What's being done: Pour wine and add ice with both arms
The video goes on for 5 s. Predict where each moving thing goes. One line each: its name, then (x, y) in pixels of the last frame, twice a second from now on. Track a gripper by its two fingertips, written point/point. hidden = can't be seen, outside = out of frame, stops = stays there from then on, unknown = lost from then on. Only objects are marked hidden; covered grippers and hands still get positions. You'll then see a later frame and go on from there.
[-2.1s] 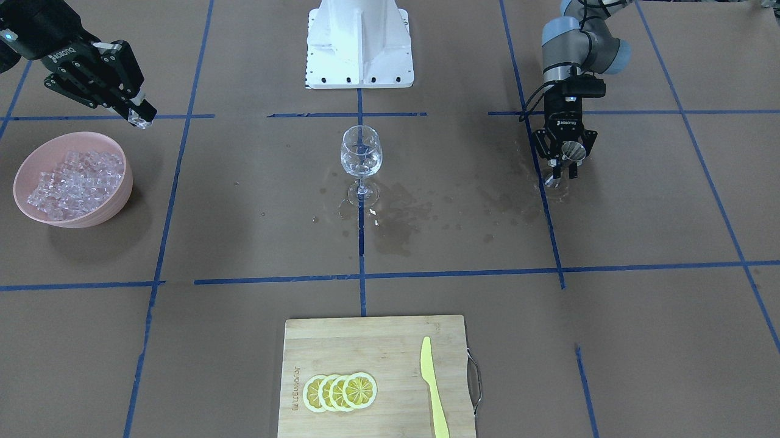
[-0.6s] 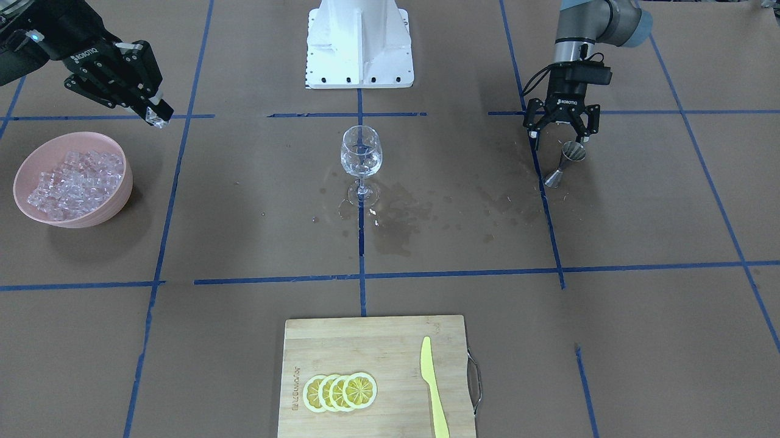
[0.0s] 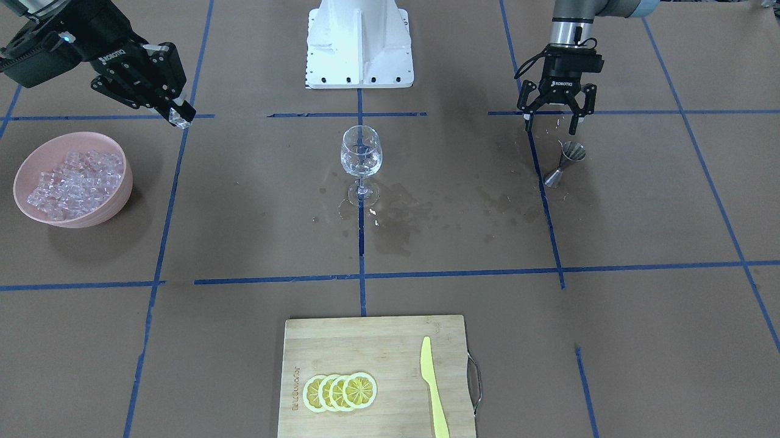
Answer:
clear ice cube: (178, 118) (218, 116) (253, 116) (285, 116) (317, 117) (333, 120) (345, 124) (354, 130) (357, 143) (360, 156) (361, 159)
robot's left gripper: (570, 135)/(529, 132) (567, 115)/(527, 113) (577, 104)/(536, 103) (589, 97)/(546, 95) (594, 94)/(551, 90) (603, 91)/(558, 86) (606, 90)/(562, 84) (617, 87)/(571, 81) (630, 87)/(583, 81) (635, 88)/(587, 82) (656, 86)/(607, 78)
robot's right gripper: (196, 118)/(185, 122) (230, 116)/(219, 120) (273, 110)/(262, 114) (308, 103)/(297, 106) (332, 114)/(321, 117) (353, 124)/(342, 127) (362, 128)/(351, 131) (364, 128)/(353, 131) (379, 125)/(349, 132) (388, 117)/(342, 129) (373, 104)/(324, 115)

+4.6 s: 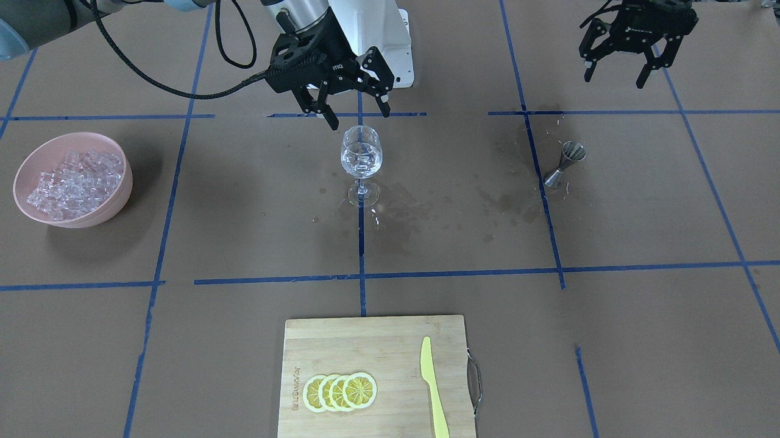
robot's left gripper: (637, 87)/(589, 81) (668, 88)/(617, 80) (734, 103)/(674, 97) outside/(725, 129) outside/(777, 145) outside outside outside outside stops
robot's right gripper: (387, 114)/(340, 126) (363, 106)/(314, 115) (305, 133)/(252, 135) (216, 165)/(157, 169) (132, 188)/(69, 197) (32, 192)/outside outside outside outside outside outside

